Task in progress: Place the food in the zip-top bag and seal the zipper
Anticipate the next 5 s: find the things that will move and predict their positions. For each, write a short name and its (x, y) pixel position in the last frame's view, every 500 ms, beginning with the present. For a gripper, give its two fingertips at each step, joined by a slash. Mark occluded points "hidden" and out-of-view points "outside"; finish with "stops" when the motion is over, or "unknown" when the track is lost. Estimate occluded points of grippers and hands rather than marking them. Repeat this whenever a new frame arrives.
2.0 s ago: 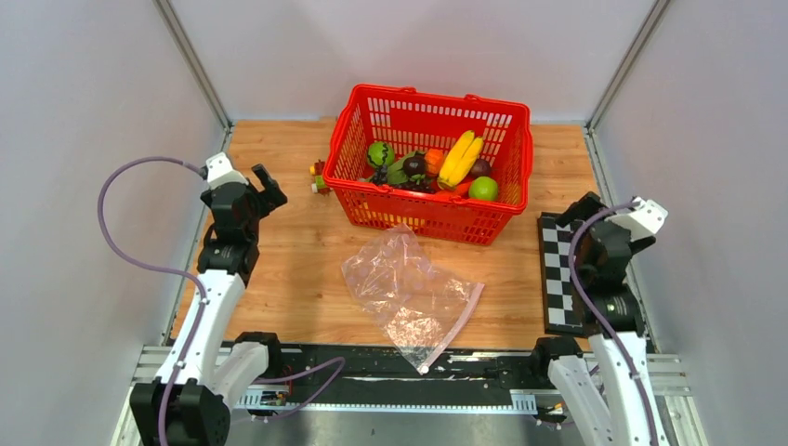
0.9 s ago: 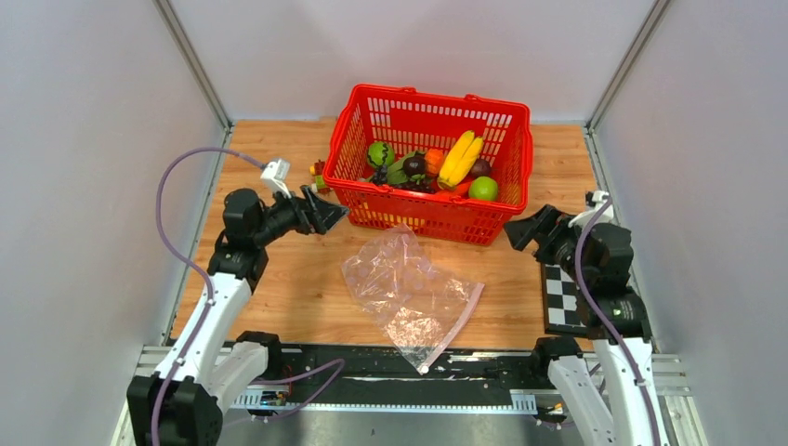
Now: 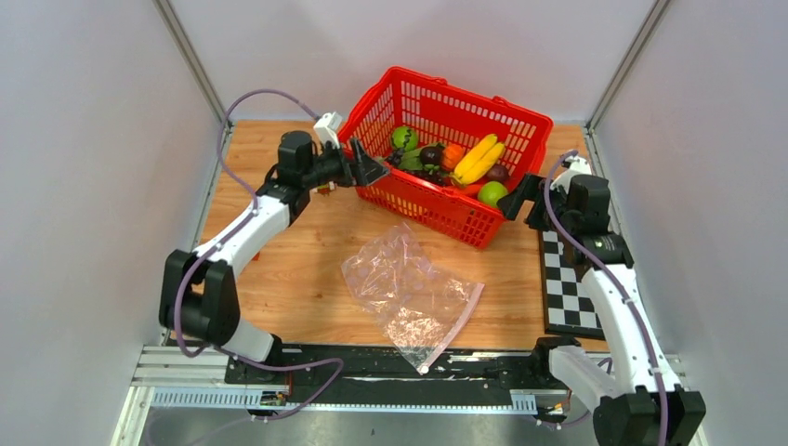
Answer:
red plastic basket: (446, 155) (462, 160) stops
clear zip-top bag: (410, 294) (410, 294) (410, 294) (410, 294) (410, 295) (410, 296) (401, 290) (386, 276) (369, 250) (352, 224) (349, 226)
yellow banana bunch: (479, 161) (496, 174) stops
small green watermelon: (404, 139) (430, 139) stops
green lime: (492, 195) (502, 211) stops
small orange pumpkin: (453, 156) (472, 165) stops
robot's left gripper: (367, 170)/(388, 171) (380, 171)/(403, 175) (347, 216)/(372, 226) (346, 255)/(372, 261) (343, 265)/(361, 268) (348, 267)/(353, 268) (324, 262)/(352, 263) (314, 233)/(344, 237) (330, 237)/(355, 248) (354, 244)/(376, 258) (350, 239)/(373, 247)
robot's right gripper: (498, 202)/(529, 210) (495, 224)/(526, 227) (502, 257)/(524, 254) (477, 298)/(488, 302) (468, 310)/(478, 316) (457, 310)/(465, 315) (451, 300)/(452, 301) (427, 280)/(428, 280) (395, 245)/(396, 244) (373, 224)/(374, 224) (366, 223)/(367, 223)

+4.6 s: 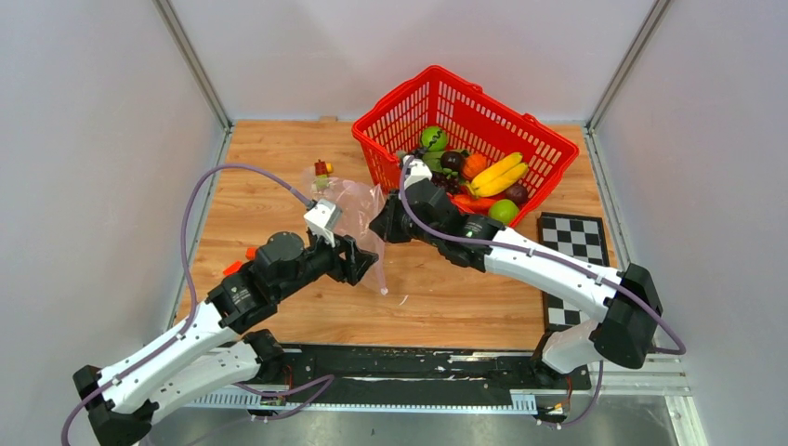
clear zip-top bag: (350, 224) (349, 226) (348, 228) (349, 225) (349, 221) (351, 217) (353, 215) (355, 212) (356, 211) stops
robot's left gripper: (354, 242)/(376, 255) (350, 237)/(373, 245) (346, 231)/(367, 236) (357, 233)/(382, 242) (342, 233)/(369, 242) (340, 234)/(366, 241) (342, 234)/(367, 240) (336, 241)/(359, 248) (341, 245)/(342, 245) stops
robot's right gripper: (372, 225)/(372, 225) (365, 222)/(365, 222) (363, 218)/(364, 219) (362, 217)/(363, 217) (364, 215)/(365, 215) (362, 216)/(363, 217) (359, 218)/(360, 219) (362, 211)/(363, 211) (362, 209)/(363, 209) (360, 218)/(373, 215) (365, 228)/(380, 225)

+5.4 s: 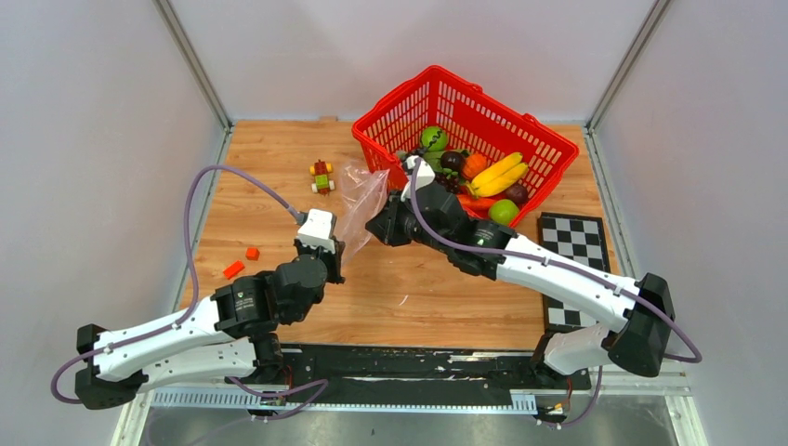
clear zip-top bag: (359, 209) (350, 216) (328, 227) (315, 234) (325, 238) (332, 240) stops
robot's left gripper: (342, 242)/(342, 242) (341, 239)/(351, 242) (331, 238)/(331, 238) (287, 220)/(287, 220) (322, 249)/(322, 249) (323, 244)/(323, 244) (329, 244)/(329, 244) (329, 243)/(329, 243) (332, 246)/(332, 246) stops
robot's right gripper: (367, 225)/(369, 225) (362, 237)/(362, 236) (357, 243)/(358, 243) (332, 238)/(332, 238) (376, 249)/(377, 249) (375, 251)/(381, 248) (393, 215)/(413, 205) (472, 152)/(495, 153) (481, 157)/(511, 160) (506, 160)/(534, 167) (512, 169)/(535, 177)

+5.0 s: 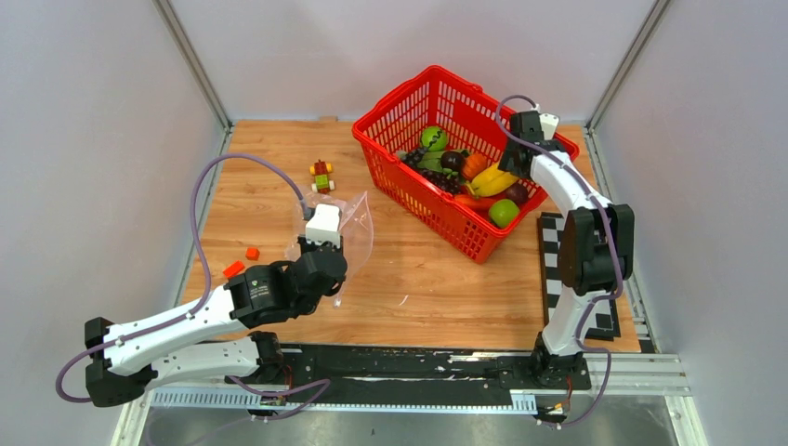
clear zip-top bag: (334, 239) (334, 239) (335, 239) (336, 240) (340, 241) (350, 241) (357, 243) (357, 245) (354, 242) (351, 239) (349, 237)
yellow banana bunch: (499, 176) (494, 175) (489, 173) (496, 160) (503, 146) (467, 170) (406, 221) (393, 224) (383, 228) (371, 234) (358, 238)
small orange pumpkin: (475, 166) (474, 164) (472, 160) (482, 171) (494, 182) (497, 184) hidden (497, 184) stops
robot's left gripper: (337, 246)/(337, 246) (337, 246)/(337, 246) (338, 246)/(338, 246) (339, 246)/(339, 246) (342, 247)/(342, 247) (354, 242)/(354, 242) (362, 245)/(362, 245) (364, 241)/(364, 241) (365, 237)/(365, 237) (358, 231)/(358, 231) (350, 230)/(350, 230)
robot's right gripper: (512, 169)/(536, 177) (505, 161)/(524, 169) (509, 162)/(518, 166) (508, 164)/(517, 167) (531, 141)/(541, 144) (497, 151)/(506, 151) (422, 215)/(429, 210) (416, 213)/(424, 207) (399, 218)/(409, 213) (387, 227)/(396, 223) (358, 239)/(384, 222)

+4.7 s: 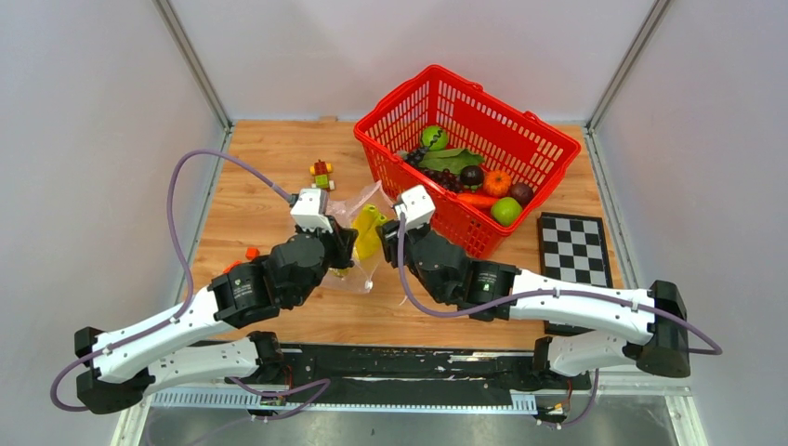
red plastic basket: (465, 160) (465, 160) (465, 161) (464, 166) (460, 175) (457, 181) stops
yellow banana bunch: (364, 238) (352, 238) (342, 240) (334, 250) (331, 257) (331, 261) (331, 262) stops
red grape bunch: (445, 182) (445, 182) (443, 183) (437, 187) (432, 195) (430, 200) (431, 200) (435, 201) (440, 191) (441, 180) (446, 171)
small green watermelon: (433, 139) (433, 139) (434, 140) (437, 144) (442, 150) hidden hidden hidden (445, 154) (445, 154) hidden
green lime: (506, 212) hidden hidden (497, 225) (488, 235) (480, 244) stops
small orange pumpkin: (497, 184) (497, 184) (497, 184) hidden (486, 218) stops
robot's left gripper: (355, 230)/(355, 230) (334, 228)/(334, 228) (323, 226)/(323, 226) (313, 226)/(313, 226) (324, 227)/(324, 227) (329, 228)/(329, 228) (329, 231)/(329, 231) (331, 233)/(331, 233) (333, 234)/(333, 234) (336, 234)/(336, 234) (344, 235)/(344, 235)
robot's right gripper: (378, 229)/(388, 224) (364, 239)/(389, 218) (442, 172)/(471, 167) (466, 192)/(491, 190) (419, 223)/(441, 215) (416, 188)/(441, 180) (400, 190)/(422, 181) (418, 192)/(420, 191) (434, 167)/(435, 167) (438, 161)/(439, 161) (448, 138)/(449, 137)

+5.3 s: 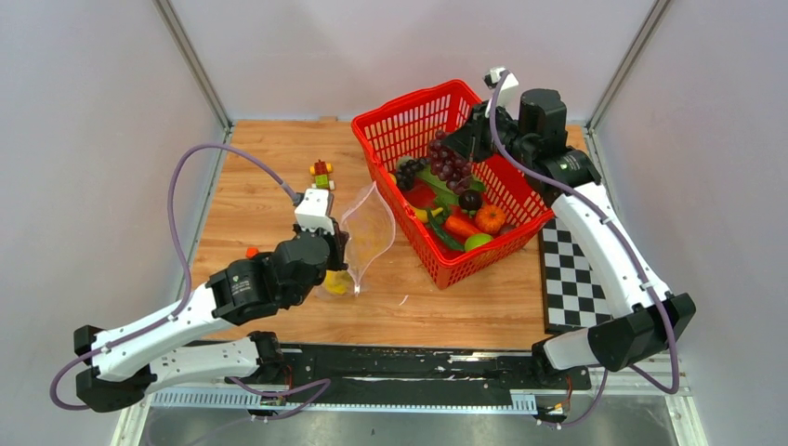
clear zip-top bag: (356, 243) (366, 244) (365, 244) (361, 245) (352, 247) (348, 248) (345, 255) (352, 256) (356, 258) stops
red grape bunch: (449, 164) (425, 185) (389, 218) (377, 229) (360, 239) (355, 242) (349, 255) (353, 255) (357, 258) stops
robot's left gripper: (346, 234)/(346, 234) (356, 231)/(356, 231) (358, 231)/(358, 231) (351, 229)/(351, 229) (344, 229)/(344, 229) (336, 228)/(336, 228) (330, 227)/(330, 227) (339, 229)/(339, 229) (344, 233)/(344, 233) (349, 235)/(349, 235) (350, 236)/(350, 236)
robot's right gripper: (444, 140)/(446, 139) (417, 152)/(418, 151) (382, 180)/(383, 179) (370, 199)/(371, 198) (355, 208)/(357, 207) (341, 212)/(353, 200) (355, 208)/(380, 186) (428, 176)/(457, 167) (462, 224)/(490, 216) (467, 242)/(496, 232) (466, 248)/(492, 238)

